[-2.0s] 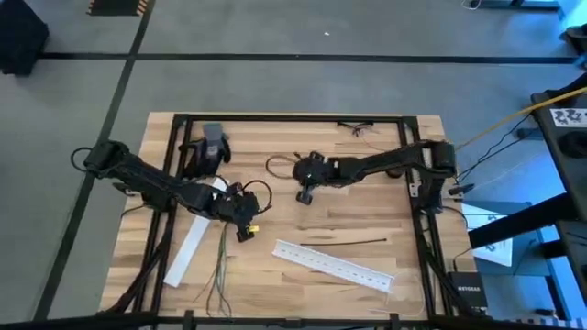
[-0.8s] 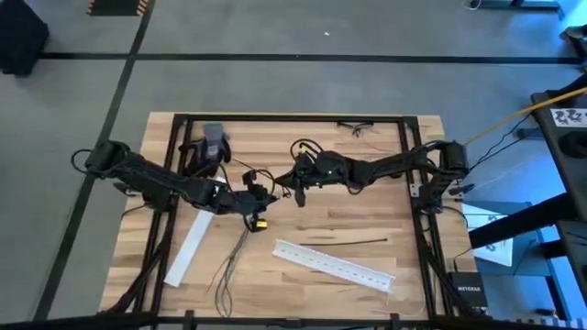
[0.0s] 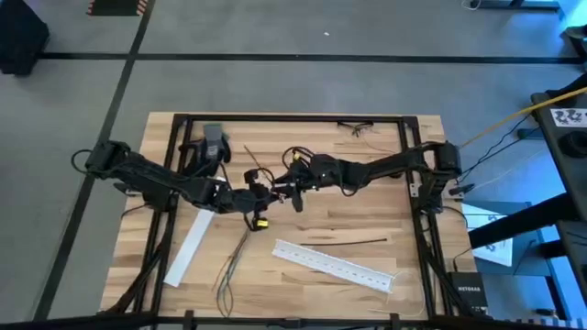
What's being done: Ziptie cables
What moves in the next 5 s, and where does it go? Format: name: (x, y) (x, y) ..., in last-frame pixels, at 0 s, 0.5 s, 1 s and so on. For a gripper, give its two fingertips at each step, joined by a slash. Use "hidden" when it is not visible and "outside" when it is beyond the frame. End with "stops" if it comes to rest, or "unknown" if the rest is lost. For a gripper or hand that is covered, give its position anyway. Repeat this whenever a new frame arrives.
black zip tie: (260, 168) (272, 179) (279, 186) (279, 184) (278, 189) (279, 191) (279, 191) (283, 191) (288, 191) stops
left gripper: (277, 195)/(277, 198) (278, 195)/(278, 197) (278, 194)/(278, 197) (272, 200)/(272, 204) (267, 202)/(265, 210) (276, 191)/(275, 203) (277, 191)/(277, 202) (282, 191)/(281, 199) (288, 192)/(288, 197) (294, 192)/(294, 195) (295, 194)/(295, 197)
right gripper: (271, 188)/(273, 192) (279, 187)/(280, 197) (282, 189)/(283, 200) (285, 193)/(285, 197) (299, 202)/(299, 205) (307, 208)/(307, 211) (307, 209)/(307, 211) (306, 208)/(306, 211) (301, 201)/(300, 207) (294, 193)/(293, 202) (288, 199)/(287, 207)

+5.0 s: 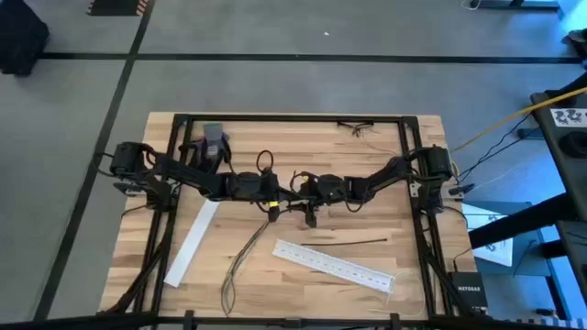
bundle of coloured cables: (248, 246) (248, 246) (248, 245) (249, 244) (251, 243) (253, 241) stops
black zip tie: (292, 192) (291, 192) (286, 187) (281, 183) (279, 179) (278, 174) (280, 175) (280, 176) (283, 174) (293, 182) (300, 192)
left gripper: (295, 194)/(295, 197) (294, 194)/(294, 197) (288, 185)/(288, 189) (281, 175)/(282, 180) (269, 181)/(272, 188) (254, 196)/(258, 207) (264, 210)/(270, 221) (270, 217)/(273, 225) (269, 220)/(270, 223) (271, 220)/(271, 223) (271, 228)/(271, 230)
right gripper: (288, 199)/(287, 207) (286, 203)/(286, 206) (286, 203)/(286, 206) (286, 203)/(286, 206) (290, 202)/(290, 205) (296, 199)/(296, 202) (305, 197)/(305, 200) (301, 201)/(301, 204) (301, 199)/(301, 202) (306, 212)/(306, 214) (309, 224)/(309, 227)

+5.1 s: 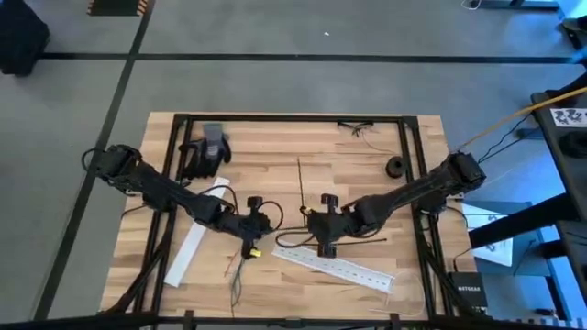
bundle of coloured cables: (257, 242) (258, 248) (263, 254) (261, 250) (261, 241) (273, 236) (275, 234) stops
black zip tie: (302, 193) (305, 214) (318, 221) (319, 211) (306, 179) (320, 173) (324, 173) (327, 174) stops
black zip tie: (344, 243) (344, 243) (344, 243) (344, 243) (344, 243) (344, 242) (346, 241) (347, 239) (339, 232) (313, 201) (294, 193)
left gripper: (271, 229)/(271, 232) (268, 240)/(268, 243) (276, 247)/(276, 249) (270, 241)/(269, 246) (257, 223)/(257, 234) (253, 214)/(255, 226) (258, 213)/(260, 225) (263, 212)/(264, 223) (268, 211)/(269, 222) (271, 205)/(273, 214) (279, 189)/(282, 197)
right gripper: (309, 226)/(309, 229) (310, 243)/(310, 246) (321, 255)/(321, 258) (317, 244)/(317, 247) (304, 213)/(305, 218) (316, 207)/(317, 214) (332, 220)/(332, 226) (348, 233)/(348, 237) (346, 233)/(346, 236) (322, 205)/(322, 207) (304, 200)/(304, 203)

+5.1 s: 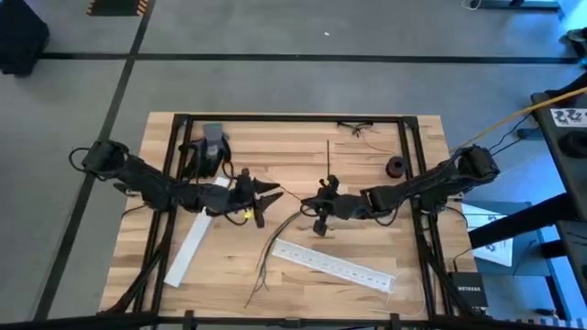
black zip tie: (291, 193) (282, 188) (277, 183) (272, 178) (267, 185) (262, 191) (260, 191) (261, 192) (264, 197) (266, 203) (267, 202)
left gripper: (281, 185)/(283, 192) (280, 180)/(282, 186) (279, 178)/(280, 182) (278, 176)/(278, 178) (276, 184)/(276, 186) (274, 190)/(274, 193) (273, 191)/(273, 193) (273, 191)/(273, 194) (273, 196)/(273, 198) stops
right gripper: (301, 201)/(301, 204) (298, 197)/(298, 200) (300, 192)/(300, 196) (301, 188)/(301, 192) (298, 196)/(299, 201) (295, 204)/(297, 209) (292, 212)/(293, 214) (285, 208)/(292, 217) (288, 208)/(298, 224) (284, 223)/(298, 235) (281, 229)/(293, 236)

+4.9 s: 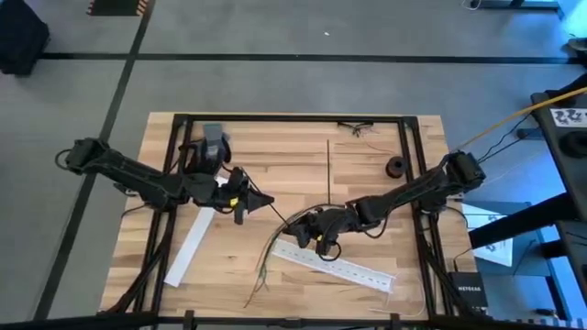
black zip tie: (268, 203) (266, 200) (265, 188) (268, 193) (271, 197) (274, 198) (275, 199) (275, 199) (275, 200) (277, 206) (278, 211)
left gripper: (274, 198)/(274, 201) (272, 196)/(272, 199) (269, 180)/(269, 182) (272, 185)/(272, 188) (275, 189)/(275, 191) (276, 190)/(276, 193) (275, 190)/(275, 193) (274, 188)/(275, 193) (274, 190)/(274, 192) (279, 196)/(279, 199) (283, 203)/(283, 206)
right gripper: (281, 230)/(294, 238) (283, 223)/(286, 225) (275, 215)/(276, 217) (274, 214)/(275, 217) (275, 214)/(276, 216) (278, 217)/(279, 218) (280, 221)/(281, 223) (279, 223)/(280, 225) (276, 225)/(277, 227) (275, 223)/(276, 225) (273, 220)/(275, 222)

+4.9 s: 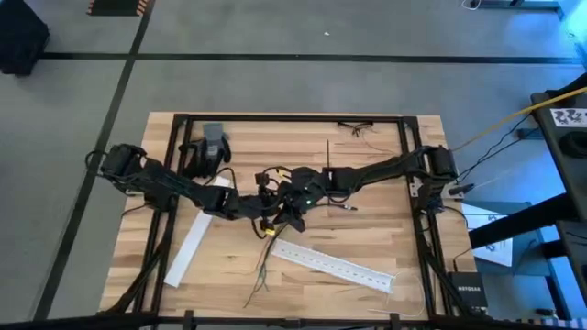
right gripper: (273, 221)/(275, 223) (274, 218)/(276, 220) (276, 221)/(278, 223) (277, 220)/(279, 222) (278, 220)/(280, 221) (279, 220)/(281, 222) (284, 215)/(288, 220) (288, 206)/(293, 217) (280, 207)/(286, 219) (280, 205)/(283, 212) (282, 200)/(284, 203)

